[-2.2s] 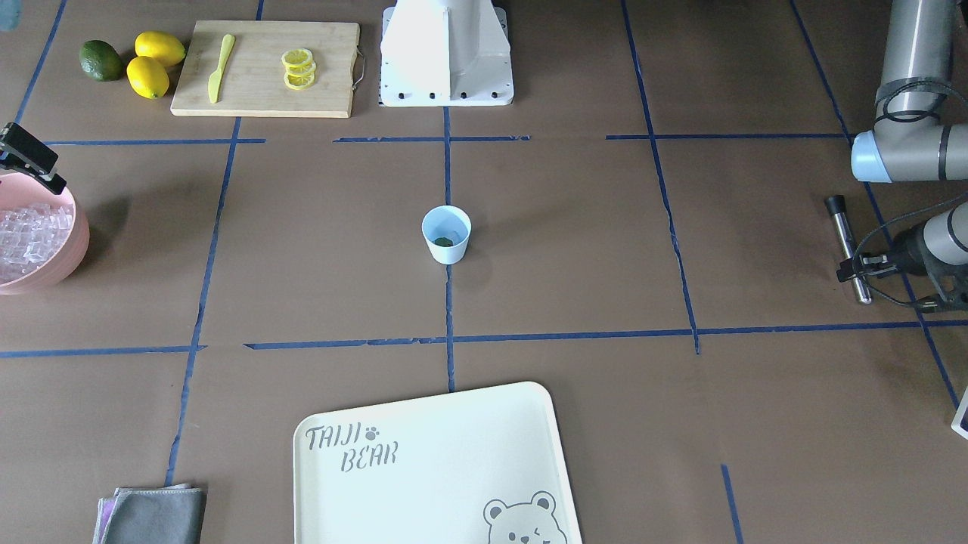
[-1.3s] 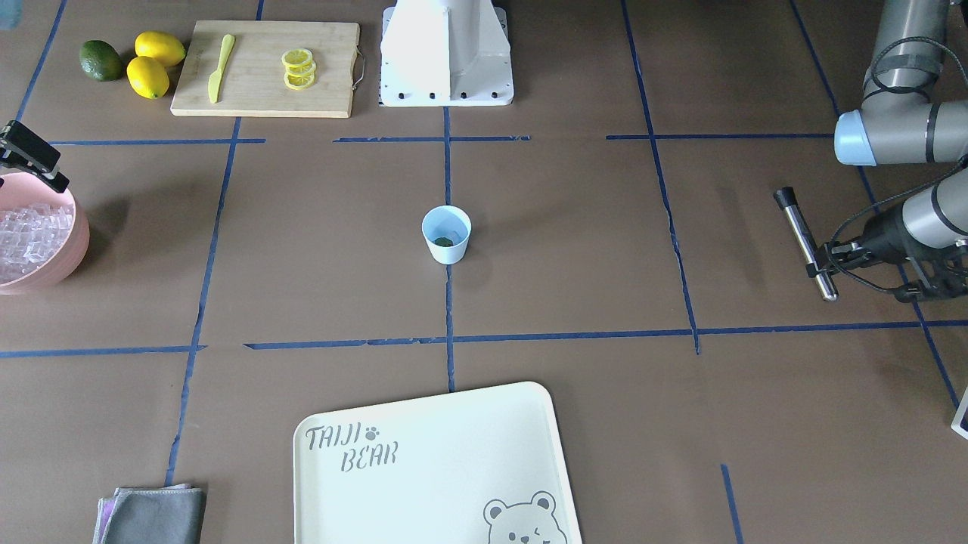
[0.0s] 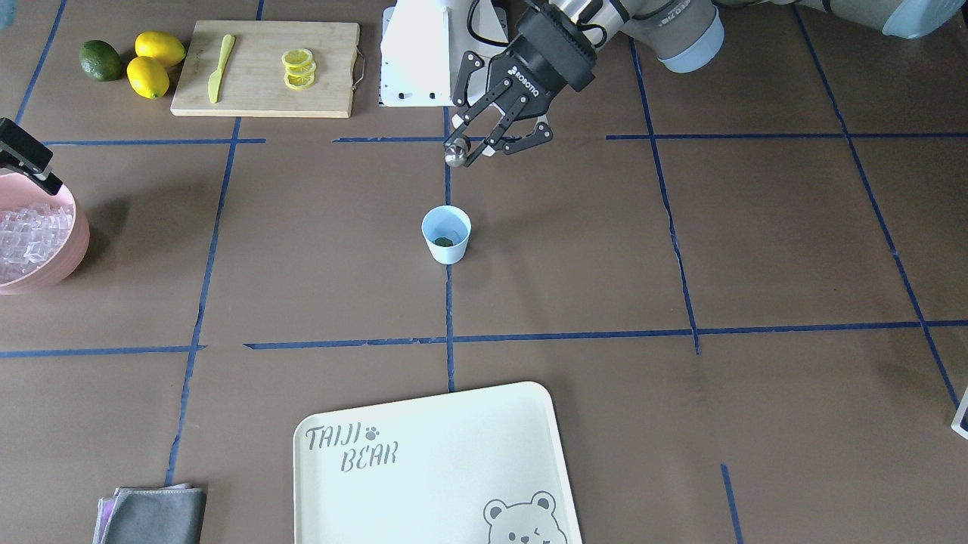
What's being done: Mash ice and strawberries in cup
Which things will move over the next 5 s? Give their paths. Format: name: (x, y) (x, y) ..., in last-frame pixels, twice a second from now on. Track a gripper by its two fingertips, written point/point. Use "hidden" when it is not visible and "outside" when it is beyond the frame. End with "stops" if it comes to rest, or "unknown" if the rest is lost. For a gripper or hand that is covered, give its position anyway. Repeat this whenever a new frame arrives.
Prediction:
steel muddler with black tip: (457, 153) (450, 164) (443, 176) (436, 188) (434, 193) (433, 198) (421, 190) (410, 181) (459, 206) (509, 231) (629, 224)
robot's left gripper: (462, 166)/(446, 150) (445, 161)/(428, 146) (447, 181)/(430, 169) (438, 184)/(421, 173) (431, 189)/(415, 179) (433, 196)/(417, 186) (423, 187)/(408, 176) (407, 173)/(390, 161) (442, 203)/(424, 192) (564, 249)/(544, 239) (746, 251)/(723, 244)

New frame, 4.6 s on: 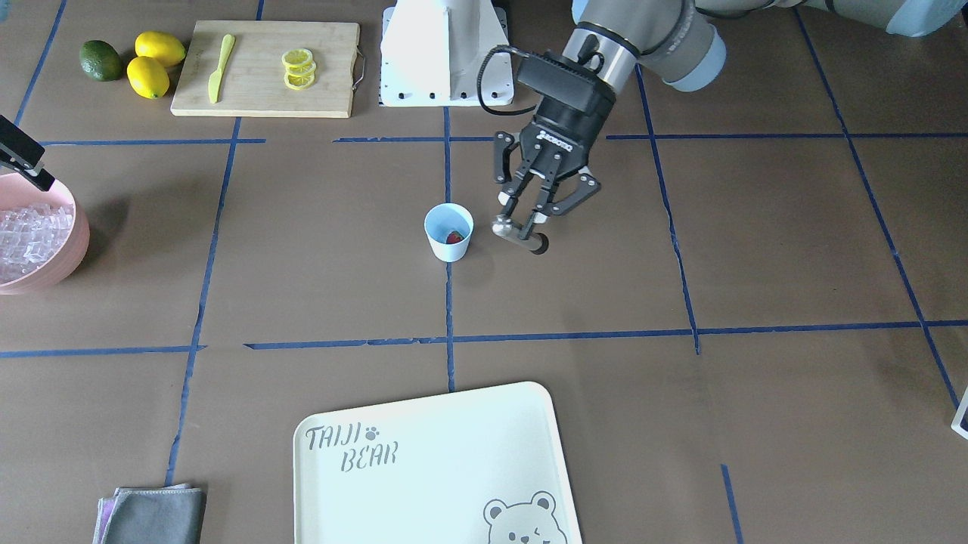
steel muddler with black tip: (520, 237) (662, 220) (804, 203) (848, 211) (860, 227) (870, 239) stops
robot's left gripper: (604, 254)/(585, 244) (779, 244)/(757, 239) (849, 226)/(830, 226) (875, 241)/(858, 244) (884, 262)/(867, 265) (886, 269)/(870, 271) (885, 270)/(869, 272) (894, 268)/(861, 272) (910, 262)/(858, 267) outside/(943, 246) outside
robot's right gripper: (48, 186)/outside (47, 187)/outside (47, 189)/outside (46, 189)/outside (46, 189)/outside (46, 189)/outside (46, 189)/outside (46, 190)/outside (41, 189)/outside outside outside

